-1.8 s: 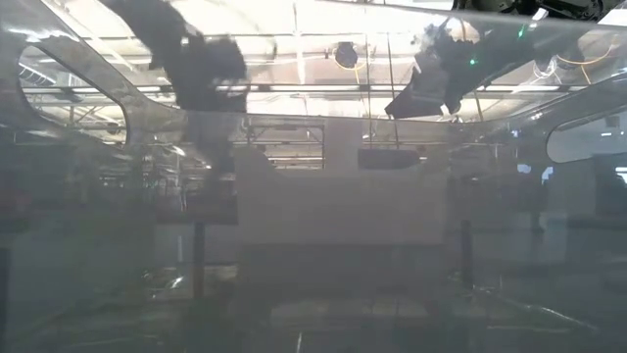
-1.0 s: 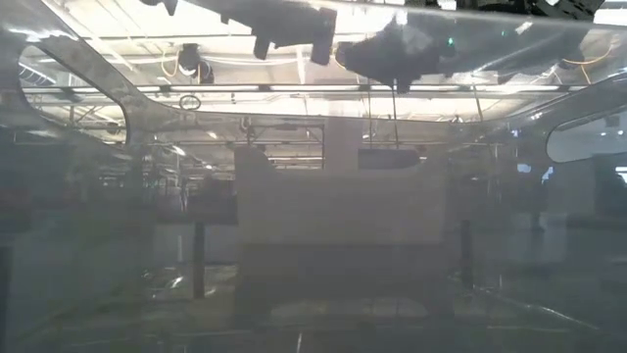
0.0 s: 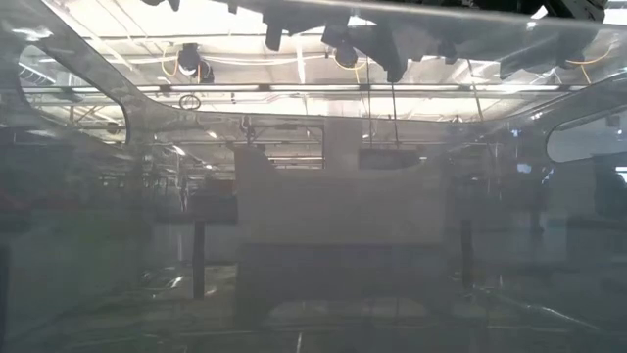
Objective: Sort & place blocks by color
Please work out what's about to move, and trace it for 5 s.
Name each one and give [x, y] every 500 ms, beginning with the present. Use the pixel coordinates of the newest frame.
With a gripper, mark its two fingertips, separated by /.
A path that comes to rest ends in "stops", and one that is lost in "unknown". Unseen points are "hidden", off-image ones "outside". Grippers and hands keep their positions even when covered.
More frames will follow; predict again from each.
robot's left gripper: [346, 14]/[349, 9] [349, 2]/outside outside outside [314, 63]/[324, 47] [181, 148]/[184, 141] [141, 155]/[135, 155] [107, 201]/[94, 211] [109, 202]/[90, 211] [122, 203]/[101, 210] [135, 218]/[118, 226]
robot's right gripper: [341, 14]/[338, 35] [339, 6]/[338, 23] [322, 17]/[322, 33] [314, 28]/[314, 32] [338, 85]/[339, 89] [353, 128]/[352, 133] [349, 169]/[348, 183] [348, 74]/[342, 102] [362, 37]/[354, 63] [356, 71]/[354, 90] [357, 80]/[355, 97]

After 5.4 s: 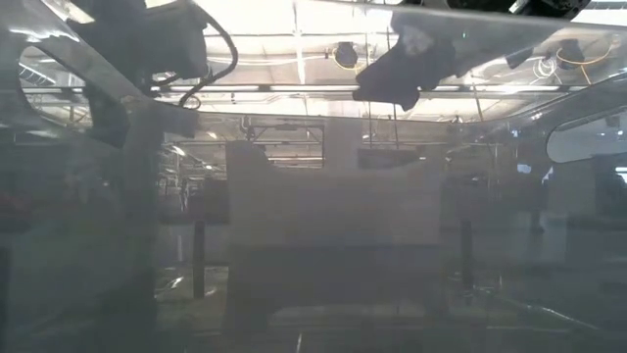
robot's left gripper: [146, 212]/[145, 216] [275, 66]/[282, 64] [298, 1]/outside [313, 115]/[321, 113] [305, 159]/[320, 157] [265, 130]/[278, 124] [98, 160]/[112, 160] [45, 192]/[71, 195] [48, 219]/[76, 220] [39, 237]/[60, 239] [45, 236]/[64, 239]
robot's right gripper: [357, 82]/[355, 98] [357, 103]/[359, 115] [368, 130]/[372, 138] [367, 131]/[374, 137] [365, 127]/[371, 133] stops

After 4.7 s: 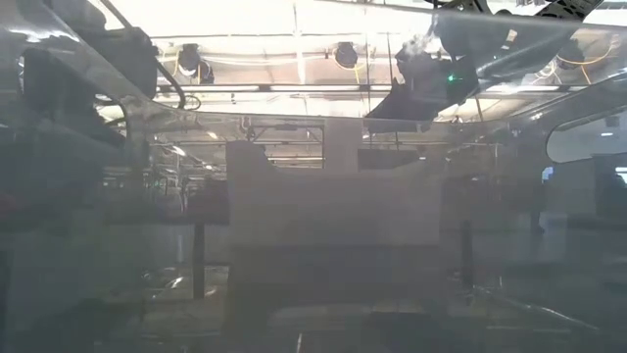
green block: hidden hidden hidden hidden hidden [235, 137] [260, 26] [276, 12] [293, 17] [310, 50] [244, 139]
robot's left gripper: [48, 237]/[65, 238] [47, 235]/[66, 239] [78, 228]/[87, 235] [89, 230]/[95, 233] [139, 217]/[148, 218] [256, 131]/[264, 123] [281, 30]/[284, 15] [297, 18]/outside outside outside outside

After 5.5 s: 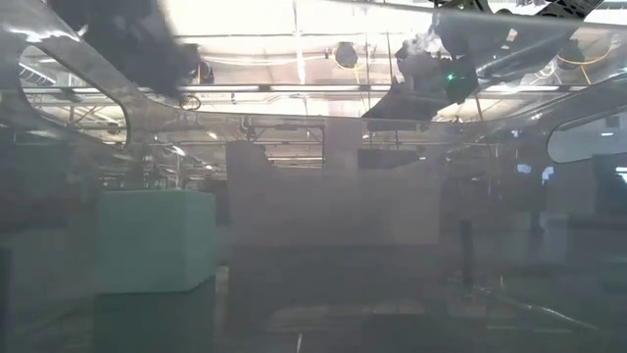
robot's left gripper: [190, 103]/[196, 81] [116, 188]/[143, 184] [81, 217]/[118, 215] [86, 233]/[104, 231] [136, 196]/[152, 191] [264, 36]/[274, 16] outside [321, 36]/[330, 32] [338, 36]/[345, 33] [370, 17]/[378, 18] [368, 20]/[376, 22]
robot's right gripper: [363, 121]/[369, 128] [362, 119]/[368, 126] [362, 119]/[368, 126] [362, 119]/[368, 126] [362, 119]/[368, 126] [359, 112]/[366, 123] [353, 70]/[357, 99] [350, 55]/[353, 85] [350, 41]/[351, 73] outside/[349, 27] [352, 8]/[350, 20]

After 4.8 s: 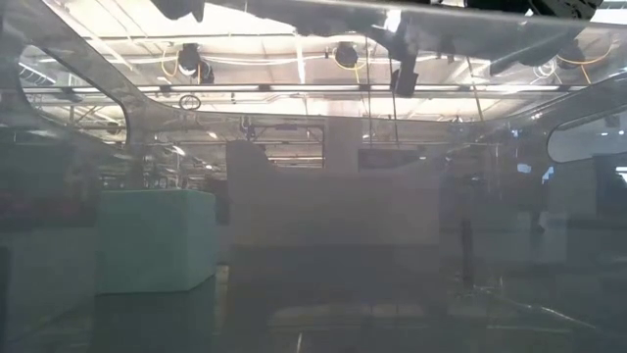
robot's left gripper: [371, 17]/[378, 18] [364, 20]/[374, 24] [352, 34]/[362, 40] [332, 38]/[344, 46] [318, 60]/[334, 61] [247, 136]/[264, 122] outside outside outside outside outside
robot's right gripper: [353, 2]/[350, 19] [353, 11]/[351, 23] [357, 39]/[357, 46] [371, 67]/[371, 73] [415, 110]/[416, 113] [466, 160]/[468, 160] [458, 158]/[469, 160] [453, 155]/[466, 158] stops

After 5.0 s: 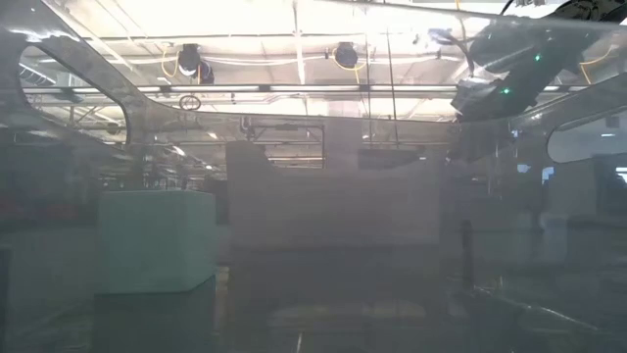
small yellowish block: hidden hidden hidden hidden hidden hidden hidden [329, 18] [341, 60] [363, 73] hidden
robot's left gripper: outside [146, 108]/[158, 100] outside outside [335, 6]/[341, 5] [330, 4]/[337, 5] [330, 8]/[338, 9] [327, 9]/[340, 5] [295, 25]/[319, 21] [279, 82]/[307, 62] [246, 115]/[270, 84]
robot's right gripper: [453, 154]/[466, 158] [425, 125]/[435, 136] [397, 62]/[400, 82] outside/[377, 6] outside/[351, 23] outside/[341, 18] outside/[343, 22] [344, 3]/[343, 22] [353, 48]/[355, 61] [370, 51]/[372, 62] [439, 143]/[446, 146]

